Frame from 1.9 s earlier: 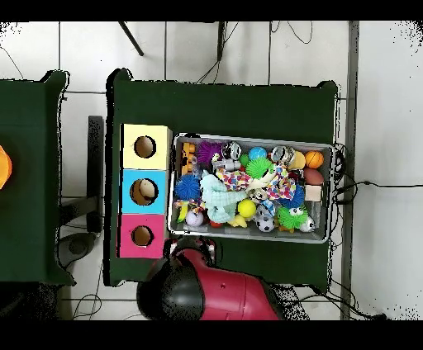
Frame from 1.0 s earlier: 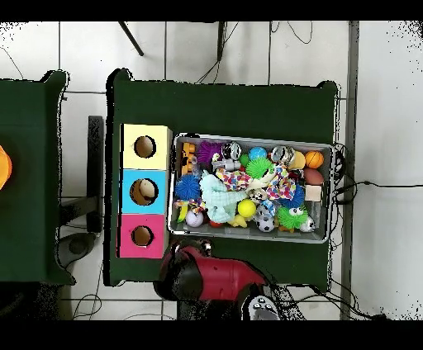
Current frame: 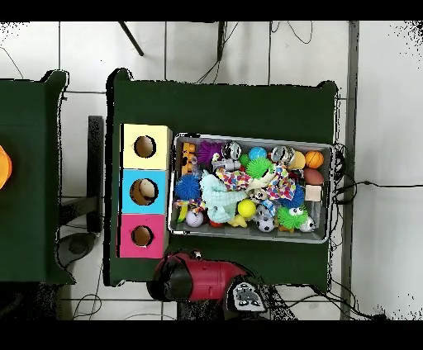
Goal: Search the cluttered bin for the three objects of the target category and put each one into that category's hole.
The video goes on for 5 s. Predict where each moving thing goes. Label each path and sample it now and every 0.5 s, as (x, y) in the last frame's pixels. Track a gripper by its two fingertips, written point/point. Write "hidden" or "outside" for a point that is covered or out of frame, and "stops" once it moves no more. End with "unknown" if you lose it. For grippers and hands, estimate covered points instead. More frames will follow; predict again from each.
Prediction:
gripper: (180, 254)/(192, 252) (180, 246)/(192, 244) (178, 239)/(190, 237) (179, 238)/(191, 236) (180, 238)/(192, 236) (181, 239)/(193, 237) (183, 230)/(197, 228) (183, 218)/(197, 217) (185, 198)/(200, 196) (190, 180)/(204, 179) (195, 176)/(208, 175)

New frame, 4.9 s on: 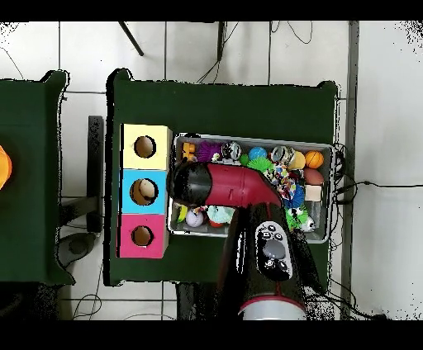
gripper: (194, 176)/(208, 175) (196, 172)/(209, 171) (193, 158)/(206, 157) (192, 155)/(205, 154) (193, 159)/(206, 158) (194, 158)/(206, 157) (193, 160)/(206, 159) (193, 161)/(205, 160) (189, 161)/(202, 160) (185, 162)/(197, 161) (185, 166)/(197, 164)

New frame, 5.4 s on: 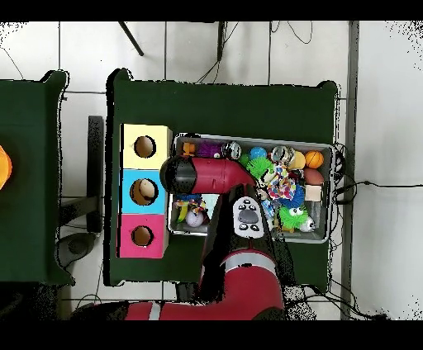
small clear jar: hidden hidden hidden hidden hidden hidden hidden hidden hidden (189, 167) (200, 156)
gripper: (185, 166)/(197, 165) (185, 167)/(197, 165) (185, 168)/(197, 166) (185, 168)/(197, 166) (190, 166)/(193, 166) (192, 166)/(193, 166) (192, 167)/(193, 167) (189, 169)/(190, 169) (169, 175)/(170, 175) (150, 189)/(150, 189) (146, 196)/(146, 196)

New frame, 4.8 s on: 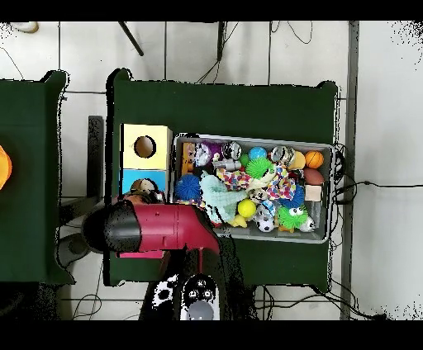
gripper: (149, 193)/(149, 193) (147, 196)/(147, 196) (180, 196)/(180, 196) (195, 194)/(195, 194) (193, 194)/(193, 194) (187, 189)/(200, 189) (188, 184)/(201, 184) (190, 175)/(202, 175) (191, 171)/(204, 171) stops

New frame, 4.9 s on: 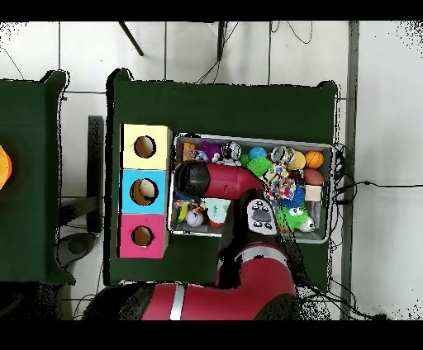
small clear jar: (200, 159) (195, 151) (193, 154) (191, 155) (191, 155) (191, 155) (192, 157) hidden hidden (194, 158) (194, 158)
gripper: (193, 171)/(205, 170) (183, 162)/(196, 161) (183, 156)/(196, 155) (191, 156)/(204, 155) (190, 157)/(203, 156) (187, 158)/(200, 157) (185, 149)/(198, 148) (185, 139)/(198, 138) (185, 129)/(198, 128) (190, 125)/(204, 124) (194, 128)/(207, 127)

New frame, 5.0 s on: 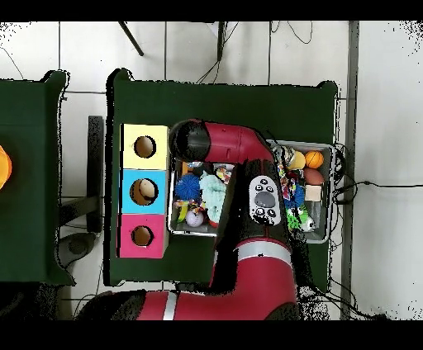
gripper: (194, 128)/(208, 127) (192, 128)/(206, 127) (181, 131)/(194, 130) (179, 139)/(192, 137) (179, 144)/(192, 142) (180, 147)/(193, 145) (188, 151)/(200, 150) (188, 157)/(200, 156) stops

